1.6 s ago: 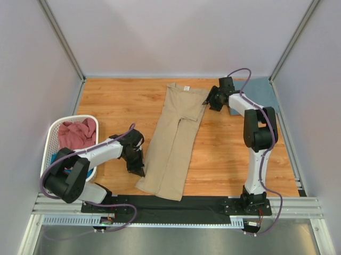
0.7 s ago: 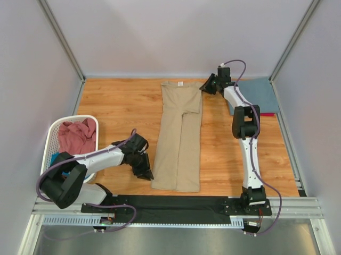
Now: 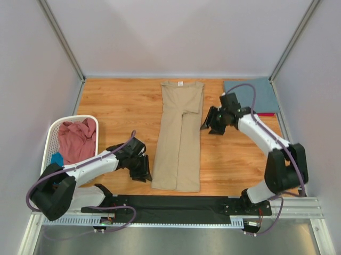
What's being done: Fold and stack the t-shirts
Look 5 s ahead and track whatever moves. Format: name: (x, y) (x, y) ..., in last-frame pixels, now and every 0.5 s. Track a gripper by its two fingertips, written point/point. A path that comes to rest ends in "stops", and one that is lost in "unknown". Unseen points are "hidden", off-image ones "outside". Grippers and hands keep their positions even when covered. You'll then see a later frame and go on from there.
tan t-shirt: (179, 137) (179, 137) (179, 137) (179, 137) (179, 137) (180, 137) (180, 137) (181, 131) (181, 121) (181, 117) (181, 115)
robot's left gripper: (146, 181)/(151, 180) (147, 186)/(152, 186) (143, 185)/(149, 184) (146, 188)/(152, 187) (147, 186)/(153, 185) (152, 188)/(152, 188) (153, 189)/(153, 189) (158, 174)/(158, 174) (161, 136)/(161, 136) (161, 121)/(161, 121) (161, 115)/(161, 115)
robot's right gripper: (202, 129)/(209, 132) (200, 172)/(208, 176) (196, 184)/(203, 187) (195, 187)/(199, 189) (200, 187)/(200, 187) (201, 187)/(201, 187) (203, 187)/(203, 187) (200, 171)/(200, 171) (198, 137)/(198, 137) (198, 121)/(198, 121) (200, 118)/(200, 118)

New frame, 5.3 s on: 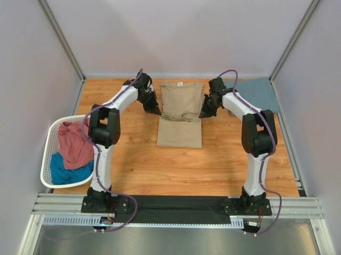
robot's left gripper: (161, 114)/(161, 114) (163, 112)/(163, 112) (159, 116)/(161, 116) (159, 112)/(163, 112) (161, 112)/(164, 112) (162, 112)/(164, 112) (163, 112)/(165, 112) (164, 113)/(164, 113) (163, 111)/(163, 111) (155, 113)/(161, 113) (156, 134)/(163, 133)
robot's right gripper: (201, 117)/(201, 117) (200, 112)/(202, 113) (201, 117)/(203, 118) (199, 111)/(203, 111) (198, 110)/(202, 110) (198, 111)/(201, 111) (198, 111)/(201, 111) (200, 111)/(200, 111) (203, 110)/(203, 110) (204, 111)/(210, 112) (204, 134)/(211, 137)

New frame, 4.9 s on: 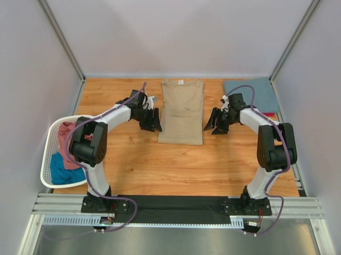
tan t-shirt: (182, 112) (182, 112) (180, 116) (178, 119) (177, 120) (177, 120) (177, 120) (178, 128) (178, 132) stops
robot's left gripper: (155, 131)/(162, 130) (158, 137)/(162, 137) (160, 146)/(160, 146) (154, 150)/(160, 149) (151, 148)/(158, 147) (149, 152)/(156, 150) (153, 152)/(153, 152) (156, 158)/(156, 158) (155, 169)/(155, 169) stops
robot's right gripper: (204, 129)/(212, 133) (200, 139)/(205, 141) (206, 148)/(206, 148) (203, 150)/(209, 153) (194, 150)/(201, 153) (193, 149)/(199, 152) (196, 152)/(196, 152) (201, 159)/(201, 159) (201, 167)/(207, 169) (198, 168)/(204, 170) (201, 168)/(201, 168)

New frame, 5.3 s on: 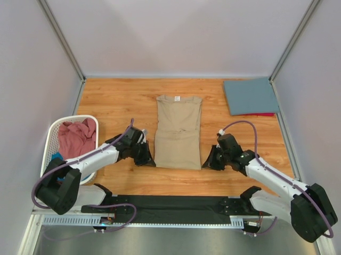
tan t-shirt: (178, 133) (178, 133) (178, 133) (178, 133) (178, 125) (179, 117) (179, 113) (178, 105) stops
robot's left gripper: (155, 165)/(155, 165) (155, 167)/(155, 167) (154, 168)/(154, 168) (154, 167)/(154, 167) (155, 145)/(155, 145) (157, 114)/(157, 114) (161, 93)/(161, 93) (161, 86)/(161, 86) (153, 91)/(158, 88) (159, 111)/(163, 110) (154, 115)/(158, 114)
robot's right gripper: (202, 167)/(202, 167) (198, 169)/(203, 171) (198, 168)/(201, 169) (201, 168)/(201, 168) (200, 147)/(200, 147) (200, 111)/(200, 111) (200, 91)/(200, 91) (196, 84)/(196, 84) (198, 89)/(204, 92) (196, 103)/(201, 105) (198, 113)/(202, 115)

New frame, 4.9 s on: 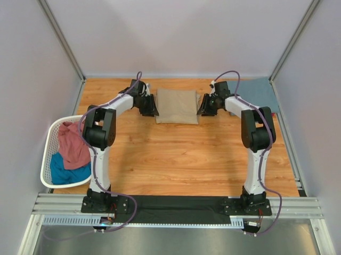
robot's left gripper: (155, 115)/(159, 114) (161, 97)/(165, 96) (161, 94)/(165, 93) (155, 95)/(160, 94) (154, 116)/(158, 115) (155, 118)/(156, 118) (155, 123)/(155, 123) (153, 125)/(153, 125) (151, 122)/(151, 122) (146, 114)/(146, 114) (143, 121)/(143, 121)
robot's right gripper: (198, 113)/(202, 115) (194, 97)/(197, 98) (191, 95)/(195, 97) (195, 93)/(202, 96) (196, 94)/(203, 97) (193, 97)/(200, 99) (193, 102)/(201, 104) (193, 99)/(202, 101) (191, 100)/(199, 102) (190, 102)/(193, 103) (194, 103)/(194, 103)

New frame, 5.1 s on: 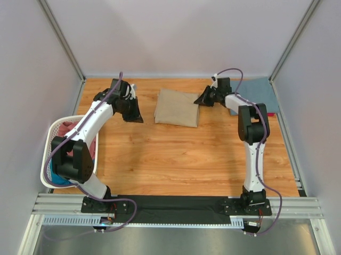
tan t-shirt: (177, 108) (193, 104) (194, 105) (194, 105) (193, 105) (194, 106) (205, 103) (229, 98) (243, 95) (253, 92) (253, 92)
robot's right gripper: (196, 102)/(196, 102) (208, 93)/(209, 93) (208, 97)/(215, 100) (207, 94)/(215, 97) (205, 96)/(212, 99) (206, 102)/(206, 102) (217, 92)/(217, 92) (238, 88)/(238, 88) (265, 79)/(276, 80) (254, 82)/(265, 84) (243, 92)/(250, 93)

